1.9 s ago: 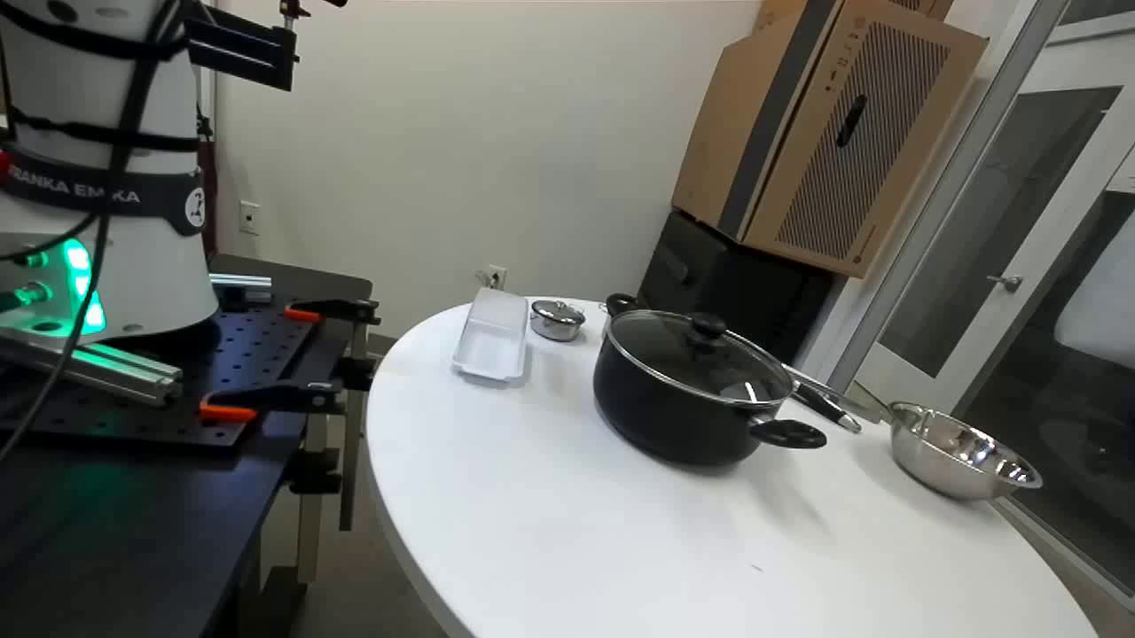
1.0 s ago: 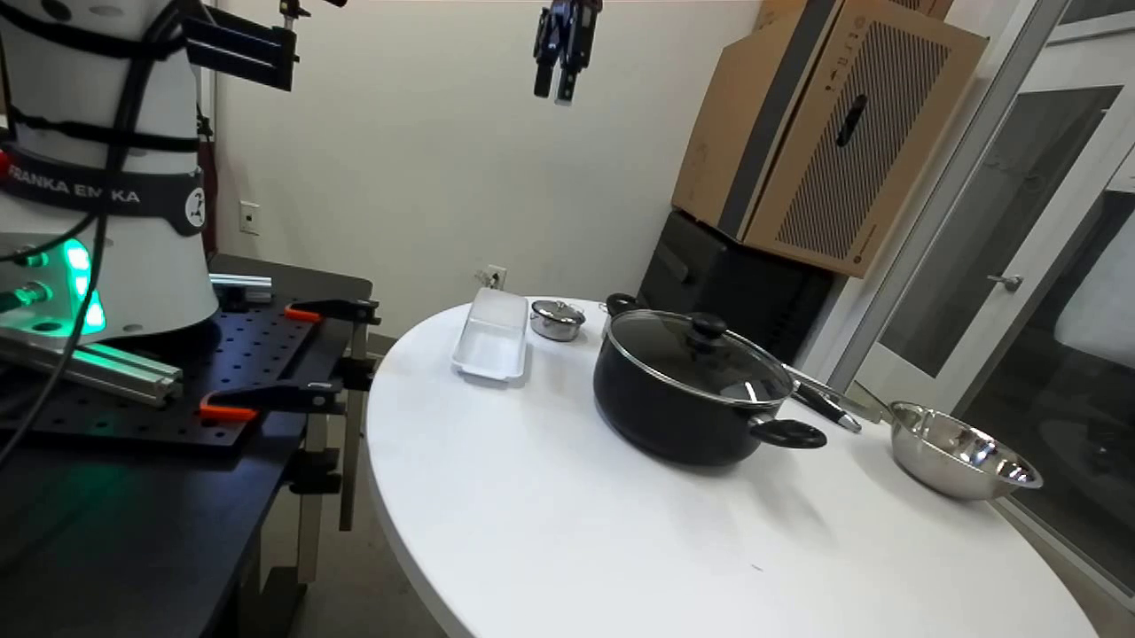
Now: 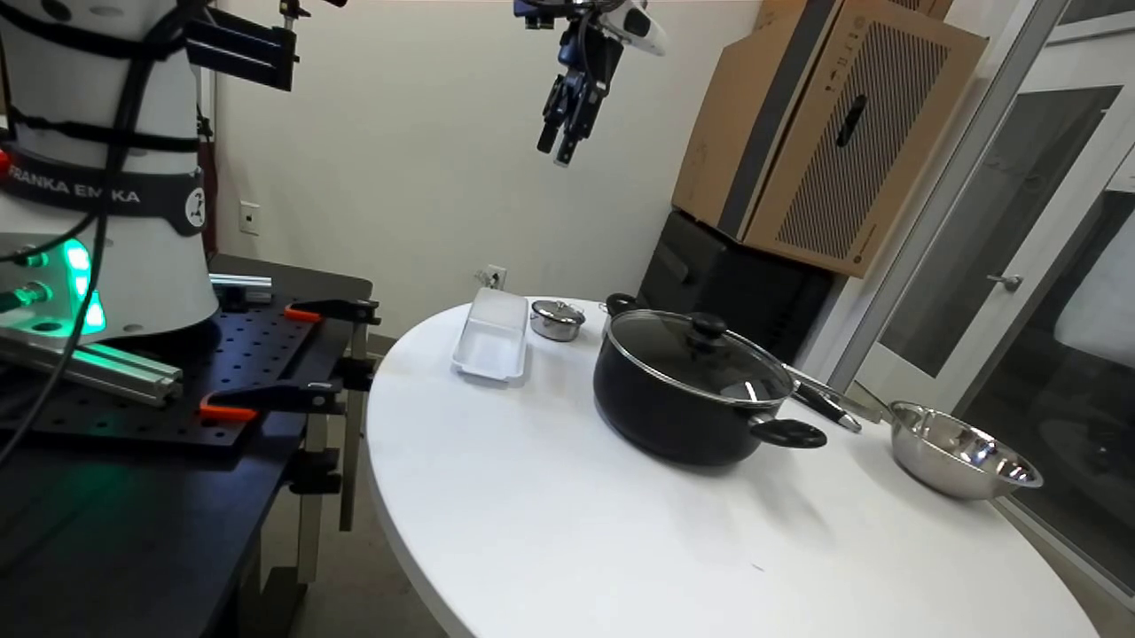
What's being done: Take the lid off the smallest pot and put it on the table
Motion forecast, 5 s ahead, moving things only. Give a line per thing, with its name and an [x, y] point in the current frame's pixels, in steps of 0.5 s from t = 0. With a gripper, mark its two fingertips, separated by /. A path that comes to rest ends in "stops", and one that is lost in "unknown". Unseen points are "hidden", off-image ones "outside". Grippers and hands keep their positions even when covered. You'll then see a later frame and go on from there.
gripper: [562, 168]/[545, 155] [558, 221]/[541, 208] [558, 275]/[540, 261] [575, 302]/[556, 288] [581, 311]/[563, 298] [581, 312]/[564, 298] [574, 313]/[559, 299] [570, 312]/[562, 304] [568, 308]/[568, 308] [570, 311]/[563, 304] [570, 303]/[556, 290]

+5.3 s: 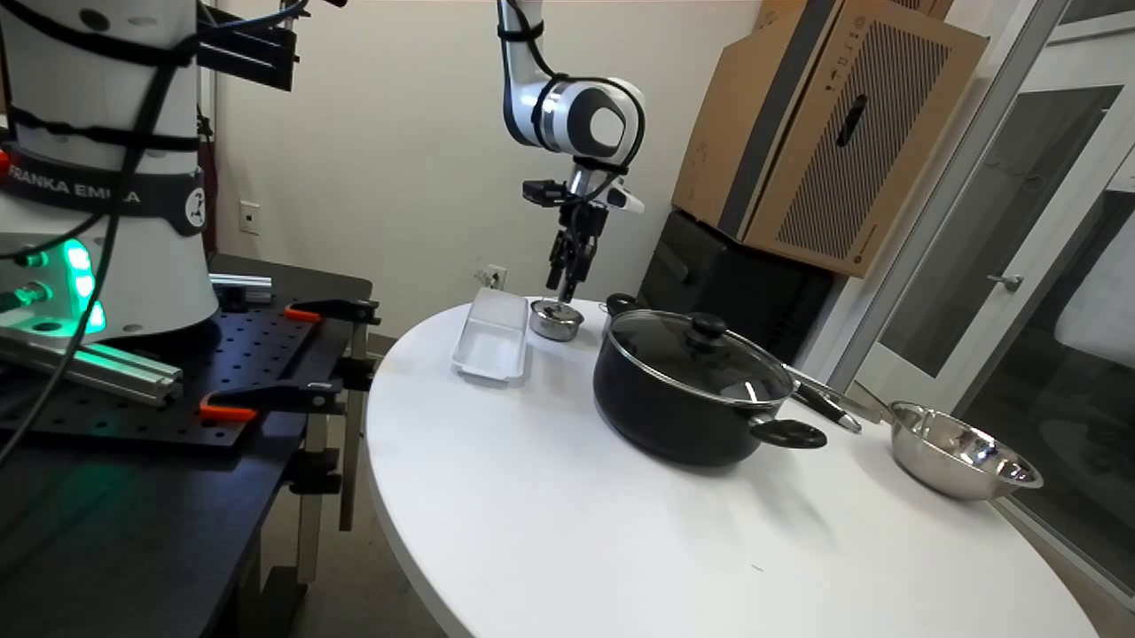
small steel lid: [557, 312] [557, 312] [557, 312] [558, 311] [559, 311] [561, 308] [569, 282] [564, 252] [560, 259] [550, 308] [539, 358]
gripper: [565, 302]/[553, 289] [558, 307]/[548, 295] [558, 308]/[550, 298] [562, 310]/[554, 299] [562, 310]/[557, 304] [564, 307]/[562, 305] [575, 278]/[573, 276] [569, 247]/[567, 245] [564, 251]/[566, 250] [533, 292]/[540, 291] [540, 350]/[548, 348]

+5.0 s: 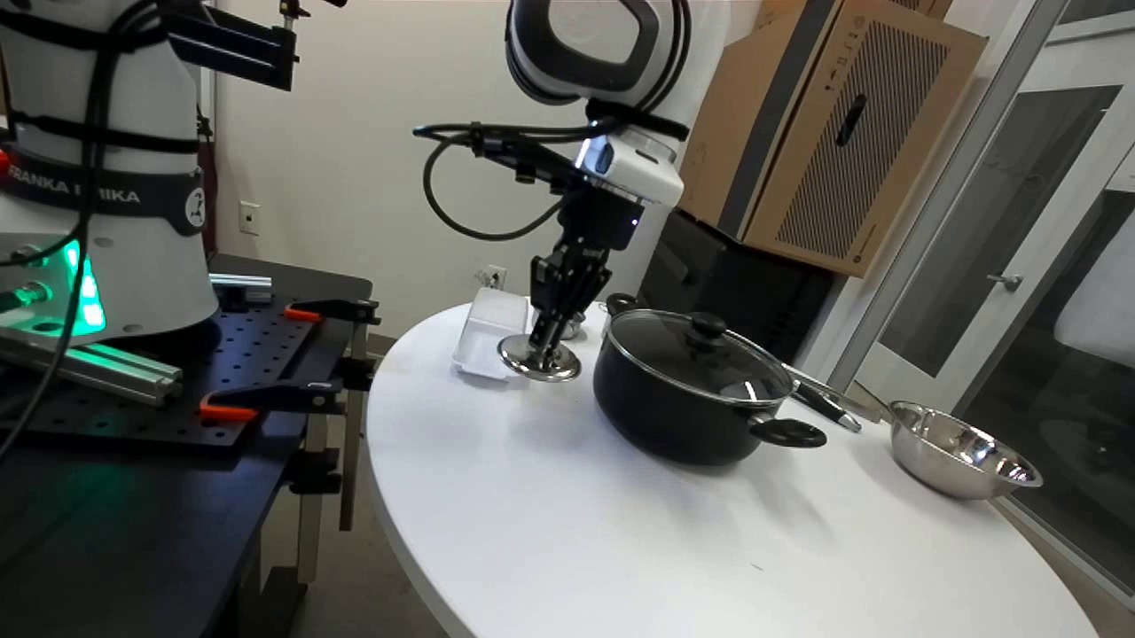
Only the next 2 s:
small steel lid: [539, 358] [558, 385] [550, 411] stops
gripper: [540, 350]/[548, 348] [568, 378]/[574, 376] [553, 402]/[559, 400] [546, 406]/[561, 402] [560, 341]/[577, 332]

